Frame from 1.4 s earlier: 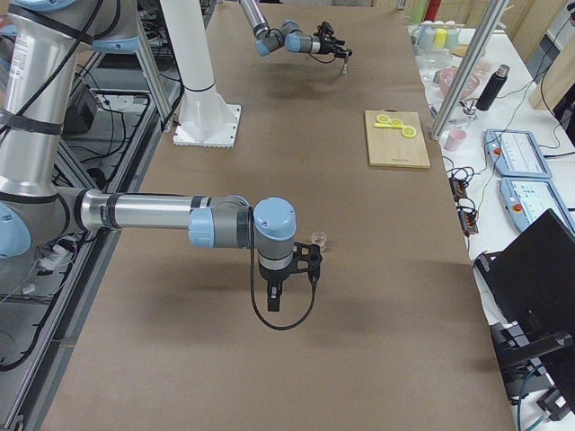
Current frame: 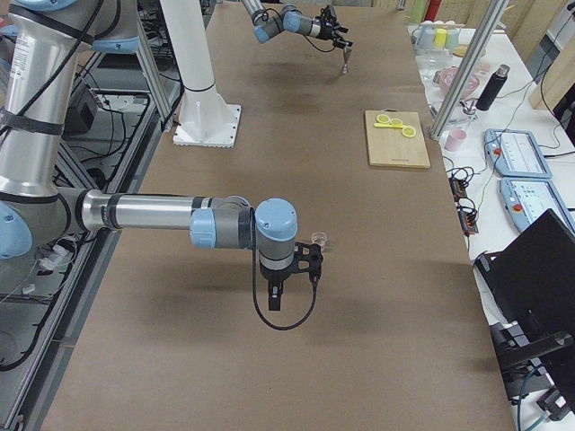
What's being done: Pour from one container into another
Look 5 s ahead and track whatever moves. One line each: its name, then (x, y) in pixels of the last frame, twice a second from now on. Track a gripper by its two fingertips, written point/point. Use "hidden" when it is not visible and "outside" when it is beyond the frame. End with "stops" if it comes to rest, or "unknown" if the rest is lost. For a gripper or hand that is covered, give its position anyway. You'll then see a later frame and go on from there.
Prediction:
robot's left gripper: (345, 35)/(347, 49) (344, 42)/(342, 57) (343, 52)/(335, 67) (346, 54)/(333, 67) (345, 54)/(331, 64) (349, 47)/(335, 56) (353, 33)/(339, 41) (347, 14)/(338, 23) (335, 1)/(331, 10) outside/(320, 1) outside

